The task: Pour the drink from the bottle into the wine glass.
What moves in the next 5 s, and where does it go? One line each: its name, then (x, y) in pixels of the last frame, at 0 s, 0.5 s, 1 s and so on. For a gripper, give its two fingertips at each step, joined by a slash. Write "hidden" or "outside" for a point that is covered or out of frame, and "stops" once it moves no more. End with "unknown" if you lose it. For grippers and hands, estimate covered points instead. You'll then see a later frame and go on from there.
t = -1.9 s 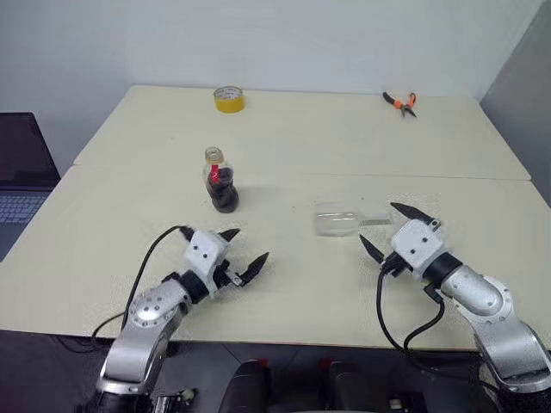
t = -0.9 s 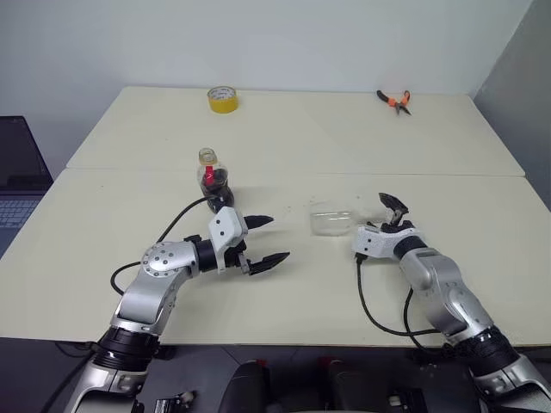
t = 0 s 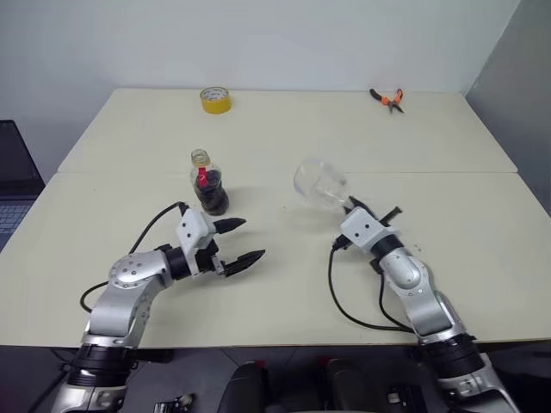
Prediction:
clear wine glass: (330, 190) (302, 194) (303, 204) (309, 209) stops
cola bottle with red label: (211, 183) (211, 183) (211, 183) (211, 183) (211, 183) (211, 183) (211, 183) (218, 182) (220, 182) (223, 177) (227, 170)
left gripper: (246, 220)/(266, 250) (221, 219)/(241, 250) (228, 196)/(248, 230) (237, 187)/(255, 225) (239, 182)/(257, 222) (236, 185)/(256, 222) (217, 200)/(248, 229) (189, 194)/(226, 208) (191, 183)/(228, 191) (200, 175)/(234, 183) (208, 167)/(240, 176)
right gripper: (343, 206)/(350, 196) (290, 213)/(303, 213) (287, 221)/(301, 218) (282, 227)/(309, 221) (284, 235)/(317, 222) (310, 254)/(334, 228) (331, 267)/(356, 232) (331, 261)/(354, 221) (325, 265)/(346, 222) (324, 260)/(346, 218) (324, 253)/(348, 212)

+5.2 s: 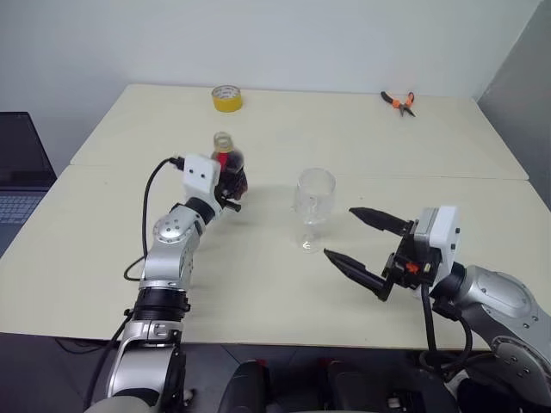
cola bottle with red label: (229, 168) (261, 154) (285, 146) (284, 142) (284, 141) (284, 139) (284, 139) (285, 136) stops
left gripper: (212, 164)/(242, 173) (250, 147)/(271, 162) (280, 135)/(293, 155) (283, 129)/(289, 149) (290, 125)/(286, 145) (292, 124)/(286, 143) (293, 122)/(286, 142) (294, 119)/(287, 140) stops
right gripper: (324, 250)/(349, 209) (322, 231)/(350, 194) (318, 221)/(349, 187) (317, 221)/(348, 187) (317, 221)/(348, 187) (317, 222)/(348, 189) (318, 224)/(348, 192) (317, 226)/(348, 194) stops

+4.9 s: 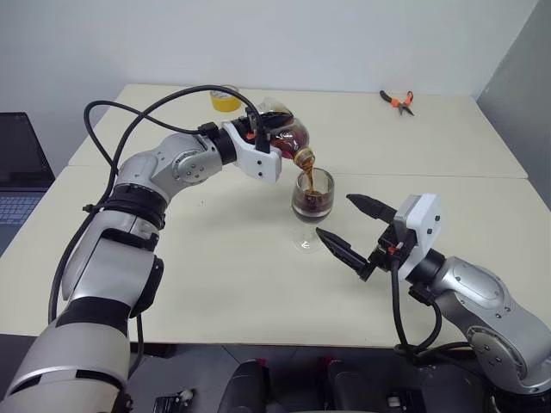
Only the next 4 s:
cola bottle with red label: (285, 133) (288, 135) (282, 137) (256, 144) (229, 158) (203, 173) stops
left gripper: (294, 116)/(287, 138) (297, 118)/(290, 139) (284, 124)/(288, 145) (245, 136)/(266, 153) (215, 153)/(240, 164) (185, 169)/(214, 175) (184, 179)/(216, 184) (182, 193)/(219, 198) (181, 202)/(220, 206)
right gripper: (316, 228)/(346, 196) (316, 229)/(345, 196) (314, 231)/(343, 195) (310, 235)/(339, 195) (308, 241)/(332, 198) (305, 248)/(326, 200) (323, 237)/(349, 201) (345, 223)/(377, 201) (367, 213)/(403, 202)

